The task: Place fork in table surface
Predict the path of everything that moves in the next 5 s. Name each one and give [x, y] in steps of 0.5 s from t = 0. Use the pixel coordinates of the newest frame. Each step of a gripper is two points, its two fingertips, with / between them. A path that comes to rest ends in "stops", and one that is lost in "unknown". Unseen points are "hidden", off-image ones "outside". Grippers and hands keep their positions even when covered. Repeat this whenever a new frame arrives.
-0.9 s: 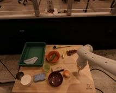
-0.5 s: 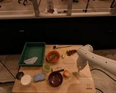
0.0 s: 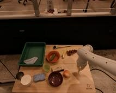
metal fork: [79, 69] [80, 69] [80, 70] [79, 70] [79, 72] [79, 73] stops
robot's right gripper: [81, 71]/[78, 70] [81, 71]/[78, 70] [82, 72]/[78, 70] [85, 73]/[75, 69] [86, 73]/[74, 69] stops

